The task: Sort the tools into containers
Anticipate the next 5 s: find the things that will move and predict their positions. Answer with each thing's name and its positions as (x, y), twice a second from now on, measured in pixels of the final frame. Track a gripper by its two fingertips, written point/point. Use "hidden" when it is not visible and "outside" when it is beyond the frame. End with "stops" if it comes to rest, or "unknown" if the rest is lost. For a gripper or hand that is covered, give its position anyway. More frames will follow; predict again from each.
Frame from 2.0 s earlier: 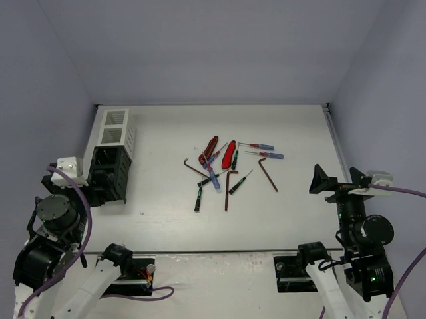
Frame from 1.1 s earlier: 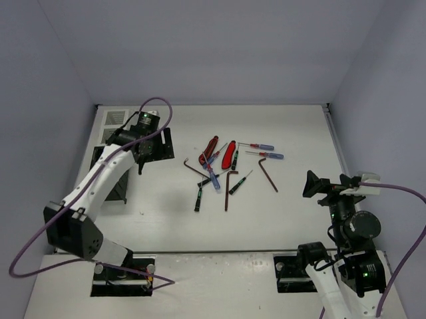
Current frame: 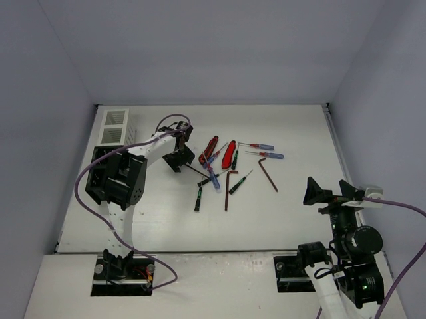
small brown hex key: (196, 169) (196, 169) (196, 170) (189, 161) (178, 147) hidden hidden hidden hidden hidden hidden
robot's left gripper: (181, 171)/(189, 164) (184, 171)/(191, 166) (188, 170)/(191, 168) (184, 164)/(186, 163) (146, 124)/(148, 123) (83, 143)/(86, 141) (78, 152)/(80, 151) (85, 166)/(88, 164) (74, 165)/(90, 151) (124, 146)/(145, 143) (148, 161)/(166, 164)
robot's right gripper: (310, 176)/(341, 178) (310, 177)/(342, 179) (311, 178)/(343, 180) (312, 178)/(343, 181) (312, 179)/(343, 181) (310, 179)/(341, 180) (309, 180)/(341, 180) (309, 180)/(341, 180) (300, 164)/(330, 166) (275, 160)/(290, 163) (262, 176)/(272, 177)

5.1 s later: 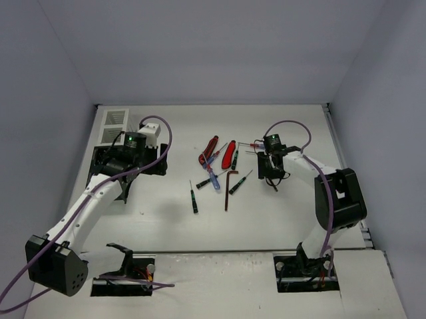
medium brown hex key: (268, 174) (267, 173) (264, 174) (263, 174) (256, 168) (247, 166) (241, 168) (230, 167) (173, 159) (99, 156) (93, 167)
robot's left gripper: (148, 163)/(166, 166) (148, 163)/(167, 166) (150, 163)/(169, 167) (165, 166)/(183, 172) (201, 152)/(217, 154) (225, 148)/(241, 151) (230, 150)/(243, 151) (235, 150)/(237, 150) (159, 128)/(162, 128) (82, 142)/(85, 140) (83, 157)/(86, 155)
robot's right gripper: (262, 178)/(271, 177) (263, 176)/(271, 175) (261, 174)/(265, 173) (261, 176)/(263, 175) (256, 159)/(258, 158) (244, 166)/(246, 164) (236, 169)/(238, 168) (234, 169)/(236, 167) (231, 171)/(244, 161) (233, 180)/(246, 171) (235, 181)/(248, 173)

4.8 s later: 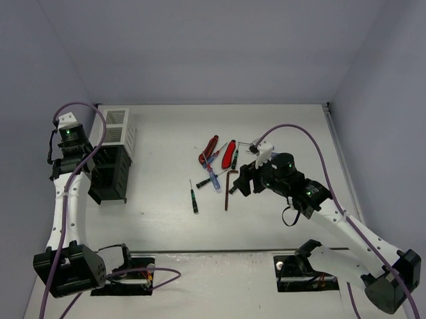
medium brown hex key: (93, 167) hidden hidden hidden hidden (98, 175) (98, 175) (98, 175) (98, 175) (98, 175) hidden
large brown hex key: (228, 189) (228, 189) (228, 189) (228, 189) (230, 189) (236, 189) (239, 179) (235, 182) (231, 180) (215, 174) (132, 151)
robot's left gripper: (82, 156)/(85, 155) (77, 163)/(93, 154) (96, 141)/(118, 133) (146, 162)/(166, 163) (147, 161)/(167, 163) (173, 157)/(191, 160) (204, 154)/(221, 156) (220, 158)/(236, 160) (228, 155)/(232, 155) (221, 155)/(224, 155) (117, 131)/(121, 130)
robot's right gripper: (234, 182)/(247, 173) (237, 180)/(248, 177) (226, 175)/(234, 175) (223, 184)/(230, 184) (227, 183)/(229, 183) (236, 179)/(239, 179) (234, 173)/(237, 171) (228, 174)/(231, 172) (225, 172)/(227, 170) (219, 173)/(232, 165) (226, 176)/(243, 166)

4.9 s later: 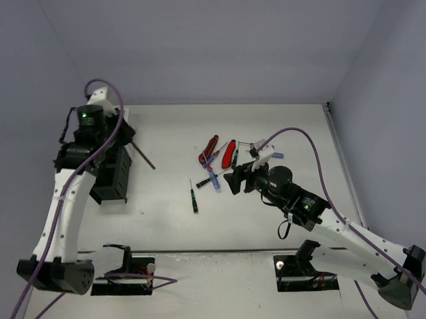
large brown hex key: (138, 149) (96, 163) (94, 170) hidden hidden hidden (95, 173) hidden hidden hidden hidden
robot's left gripper: (131, 132)/(135, 131) (80, 144)/(84, 142) (80, 163)/(89, 157) (87, 149)/(103, 139) (180, 172)/(195, 171) (190, 192)/(200, 192) (190, 193)/(193, 192) (144, 132)/(147, 132) (90, 135)/(93, 133) (97, 143)/(105, 139) (111, 135)/(126, 131)
robot's right gripper: (225, 175)/(242, 165) (232, 183)/(248, 174) (234, 186)/(250, 177) (232, 187)/(249, 181) (236, 186)/(254, 182) (238, 185)/(256, 181) (239, 186)/(257, 182) stops

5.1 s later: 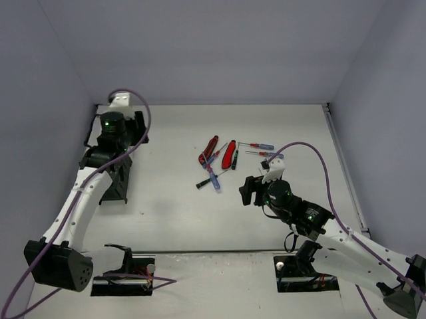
blue and red screwdriver: (212, 174) (212, 174) (214, 173) (217, 172) (220, 173) stops
robot's left gripper: (130, 130)/(146, 129) (194, 164)/(205, 172) (206, 173)/(215, 181) (206, 174)/(214, 182) (210, 176)/(216, 182) (212, 181)/(217, 186) (214, 170)/(220, 176) (215, 183)/(220, 188) stops

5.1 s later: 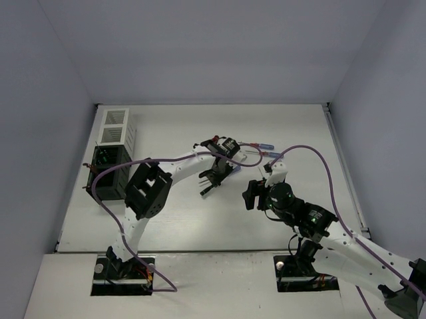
black and green precision screwdriver: (212, 185) (166, 143) hidden hidden hidden hidden hidden hidden hidden hidden hidden
black and green precision screwdriver: (266, 183) (266, 183) (266, 183) (266, 183) (266, 183) (266, 183) (266, 183) (262, 184) (250, 181) (240, 169) (239, 168)
robot's left gripper: (214, 184)/(216, 186) (161, 136)/(165, 136) (97, 131)/(100, 130) (101, 139)/(104, 138) (98, 145)/(106, 140) (115, 143)/(128, 138) (149, 150)/(162, 150) (156, 153)/(169, 153) (201, 162)/(213, 165) (227, 157)/(238, 160) (240, 157)/(243, 158)
robot's right gripper: (243, 194)/(261, 189) (243, 193)/(261, 188) (244, 192)/(262, 188) (244, 192)/(262, 188) (244, 190)/(263, 186) (259, 185)/(277, 187) (264, 189)/(278, 190) (262, 190)/(268, 191) (242, 183)/(245, 182) (238, 176)/(242, 174) (235, 175)/(239, 173)

